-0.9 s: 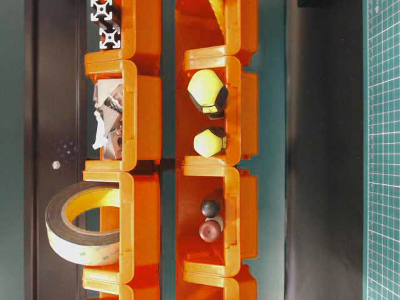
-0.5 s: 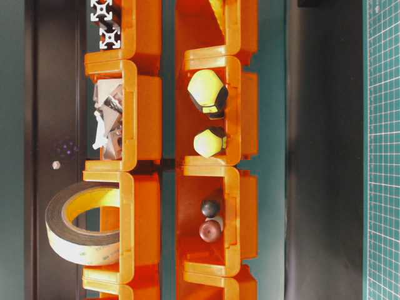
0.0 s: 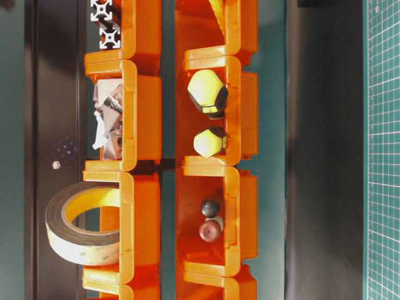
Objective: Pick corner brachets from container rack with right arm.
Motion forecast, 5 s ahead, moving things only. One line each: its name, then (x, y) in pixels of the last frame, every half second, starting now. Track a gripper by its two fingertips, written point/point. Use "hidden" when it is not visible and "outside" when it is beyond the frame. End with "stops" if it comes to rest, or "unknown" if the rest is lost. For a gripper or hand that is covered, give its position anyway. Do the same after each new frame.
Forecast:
silver metal corner bracket: (106, 122) (106, 122) (106, 122) (106, 122) (107, 123) (89, 124) (35, 123) (2, 108) (10, 72) (121, 52) (182, 41)
black robot gripper: outside outside outside (104, 119)/(100, 128) (109, 120)/(105, 129) (91, 121)/(88, 131) outside outside outside outside (230, 71)/(207, 99)

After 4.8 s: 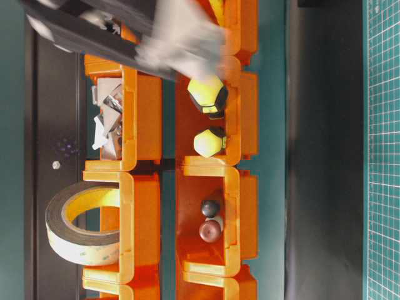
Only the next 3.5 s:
black robot gripper: (195, 47)/(176, 76) (273, 102)/(245, 128) (352, 156)/(313, 180) (399, 190)/(355, 211) outside outside outside outside

